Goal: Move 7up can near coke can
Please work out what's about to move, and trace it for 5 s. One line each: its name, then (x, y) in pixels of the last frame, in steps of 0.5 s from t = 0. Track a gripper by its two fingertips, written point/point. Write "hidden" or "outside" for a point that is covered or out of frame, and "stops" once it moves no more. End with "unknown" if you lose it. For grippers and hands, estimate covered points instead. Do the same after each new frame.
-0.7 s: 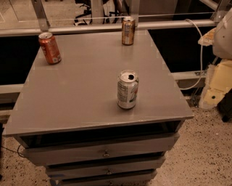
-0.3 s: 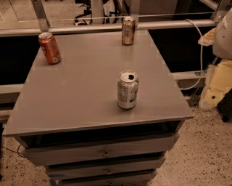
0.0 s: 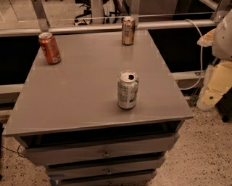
silver 7up can: (128, 90) (128, 90) (128, 90) (128, 89) (128, 87) (129, 84) (130, 81) (132, 78) (133, 74) (121, 67) (106, 56)
robot gripper: (202, 107)/(198, 43) (177, 106)/(177, 50) (155, 108)/(157, 56) (139, 107)/(140, 62) (131, 101)/(133, 66) (123, 94)/(126, 70) (122, 90)/(124, 69) (124, 86)/(126, 65) (125, 82)/(128, 62) (113, 75)/(115, 56) (99, 64)/(101, 45)

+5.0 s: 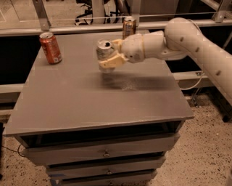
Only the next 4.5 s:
silver 7up can: (106, 56) (93, 52) (80, 48) (70, 46) (68, 46) (65, 45) (65, 46) stops
robot gripper: (99, 64)/(101, 45) (86, 59)/(88, 41) (73, 54)/(75, 38) (63, 51)/(66, 35) (60, 49)/(63, 36) (57, 48)/(60, 36) (56, 51)/(63, 33) (57, 55)/(68, 31) (64, 59)/(76, 31) (76, 61)/(89, 33)

